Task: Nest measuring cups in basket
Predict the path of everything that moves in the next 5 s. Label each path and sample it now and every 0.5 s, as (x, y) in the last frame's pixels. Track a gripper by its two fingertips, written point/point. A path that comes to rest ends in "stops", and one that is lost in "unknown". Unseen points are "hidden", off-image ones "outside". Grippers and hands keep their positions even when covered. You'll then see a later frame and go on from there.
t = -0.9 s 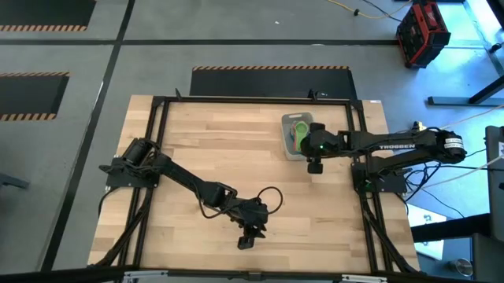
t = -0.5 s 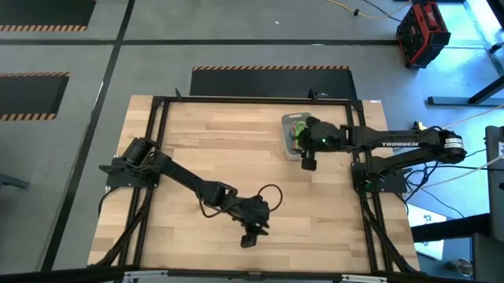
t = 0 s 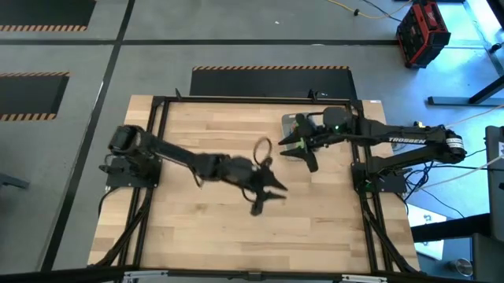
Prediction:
robot's left gripper: (288, 194)/(287, 201) (252, 146)/(251, 154) (211, 142)/(209, 150) (198, 148)/(197, 155) (189, 153)/(188, 160) (194, 157)/(193, 164) (199, 159)/(198, 166) stops
robot's right gripper: (280, 154)/(279, 145) (302, 138)/(299, 128) (346, 141)/(342, 130) (349, 154)/(345, 144) (349, 160)/(345, 150) (345, 164)/(342, 154) (332, 167)/(329, 159) (321, 168)/(319, 159) (317, 165)/(316, 157) stops

